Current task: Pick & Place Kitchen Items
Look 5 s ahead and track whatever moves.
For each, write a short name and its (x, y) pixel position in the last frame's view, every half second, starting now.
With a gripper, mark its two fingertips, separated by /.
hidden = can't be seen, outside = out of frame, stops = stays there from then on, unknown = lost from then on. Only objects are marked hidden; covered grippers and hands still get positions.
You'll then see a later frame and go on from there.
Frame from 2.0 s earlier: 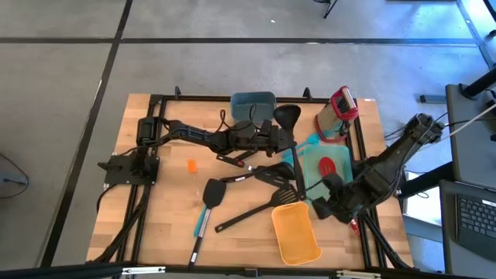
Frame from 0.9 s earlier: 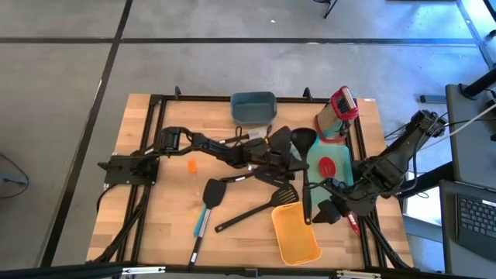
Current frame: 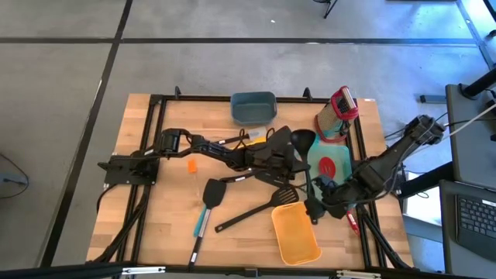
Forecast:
black ladle: (306, 171) (305, 171) (305, 167) (306, 167) (312, 165) (325, 169) (325, 177) (325, 185) (323, 184) stops
robot's left gripper: (310, 168)/(310, 168) (308, 168)/(309, 167) (308, 165)/(308, 164) (307, 166)/(308, 165) (305, 170)/(307, 169) (306, 173)/(308, 171) (308, 161)/(306, 158) (305, 152)/(301, 150) (303, 143)/(299, 141) (305, 143)/(298, 141) (302, 135)/(294, 135)
robot's right gripper: (307, 214)/(318, 209) (305, 207)/(318, 204) (310, 207)/(318, 204) (311, 206)/(317, 204) (320, 203)/(326, 201) (332, 206)/(339, 205) (333, 215)/(340, 214) (330, 220)/(337, 219) (329, 218)/(336, 218) stops

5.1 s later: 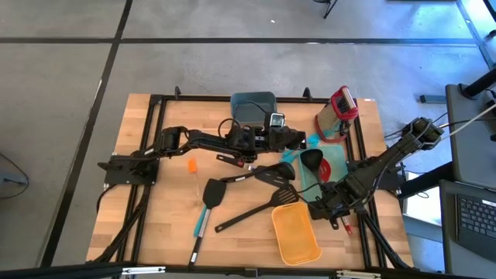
robot's left gripper: (303, 136)/(295, 135) (303, 135)/(295, 135) (302, 137)/(294, 137) (291, 143)/(280, 143) (289, 201)/(280, 200) (277, 237)/(271, 236) (257, 234)/(253, 233) (215, 206)/(213, 206) (207, 184)/(206, 184) (223, 173)/(223, 173) (214, 167)/(214, 167)
robot's right gripper: (326, 219)/(334, 217) (322, 220)/(335, 216) (315, 205)/(327, 201) (300, 200)/(309, 194) (294, 197)/(304, 192) (293, 195)/(303, 190) (292, 194)/(301, 190) (280, 178)/(289, 175) (263, 153)/(270, 151) (263, 150)/(270, 148) (263, 163)/(269, 158)

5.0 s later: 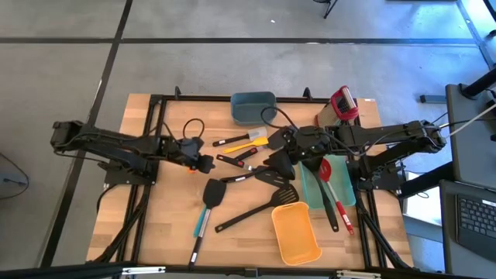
robot's left gripper: (214, 167)/(214, 167) (214, 170)/(214, 170) (220, 168)/(220, 168) (220, 170)/(221, 170) (220, 169)/(220, 169) (220, 169)/(220, 169) (220, 168)/(220, 168) (220, 167)/(221, 167) (220, 167)/(221, 167) (219, 166)/(220, 166) (195, 172)/(196, 172)
robot's right gripper: (263, 163)/(269, 158) (273, 176)/(278, 169) (287, 194)/(295, 188) (292, 211)/(297, 207) (295, 215)/(299, 212) (292, 212)/(296, 209) (289, 193)/(291, 192) (297, 196)/(298, 195) (297, 195)/(298, 194) (298, 201)/(299, 200) (290, 205)/(291, 204)

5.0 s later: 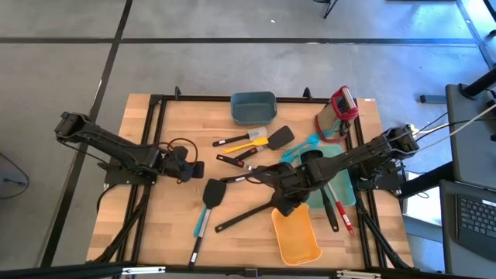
orange brush with clear handle: (195, 180) (195, 180) (195, 180) (195, 180) (194, 180) (194, 179) (197, 174) (205, 162) (212, 156) (212, 148) (209, 152)
robot's left gripper: (195, 172)/(196, 172) (188, 174)/(196, 174) (186, 173)/(198, 175) (188, 170)/(197, 171) (190, 166)/(198, 167) (194, 164)/(198, 165) (198, 165)/(199, 165) (207, 157)/(208, 157) (219, 150)/(219, 150) (215, 141)/(215, 141) (214, 144)/(213, 144)
robot's right gripper: (290, 205)/(291, 204) (282, 202)/(283, 202) (282, 203)/(283, 202) (282, 202)/(282, 201) (281, 200)/(282, 200) (281, 200)/(282, 200) (278, 201)/(279, 200) (271, 204)/(271, 203) (236, 186)/(236, 185) (227, 157)/(227, 157) (224, 173)/(225, 172)

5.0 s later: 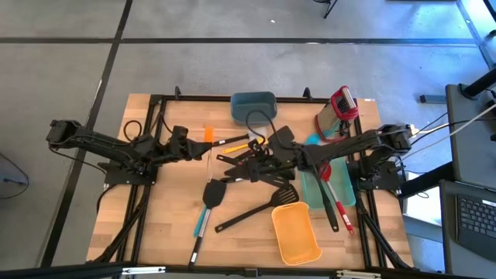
orange brush with clear handle: (209, 152) (209, 154) (208, 155) (208, 155) (208, 155) (208, 157) (212, 162) (244, 168) hidden hidden hidden
robot's left gripper: (214, 144)/(213, 144) (213, 147)/(213, 147) (213, 147)/(213, 147) (213, 147)/(213, 147) (213, 147)/(213, 147) (214, 148)/(212, 148) (217, 164)/(215, 165) (218, 158)/(217, 160) (218, 160)/(217, 162) stops
robot's right gripper: (224, 173)/(225, 172) (222, 160)/(225, 161) (217, 161)/(220, 159) (200, 168)/(204, 166) (201, 167)/(203, 167) (203, 171)/(203, 171) (205, 175)/(205, 175) (239, 178)/(240, 178) (283, 216)/(283, 216) (298, 235)/(299, 235) (296, 240)/(296, 240)

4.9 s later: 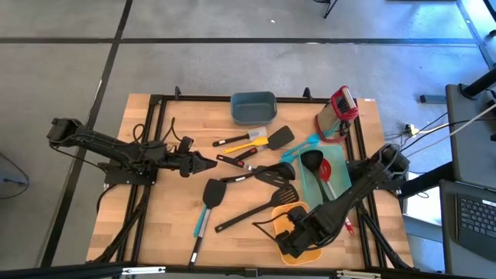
robot's left gripper: (218, 163)/(217, 165) (218, 163)/(217, 165) (218, 163)/(217, 165) (218, 163)/(217, 165) (218, 163)/(217, 165) (218, 164)/(216, 166) (218, 165)/(217, 166) (214, 178)/(214, 179) (199, 208)/(200, 209) (204, 213)/(205, 213) (209, 237)/(210, 238)
robot's right gripper: (297, 241)/(298, 241) (294, 242)/(294, 242) (293, 241)/(294, 241) (290, 241)/(295, 238) (288, 238)/(293, 235) (279, 223)/(283, 219) (258, 204)/(262, 200) (244, 186)/(248, 183) (244, 189)/(247, 185) (234, 195)/(235, 191) (222, 191)/(223, 188)

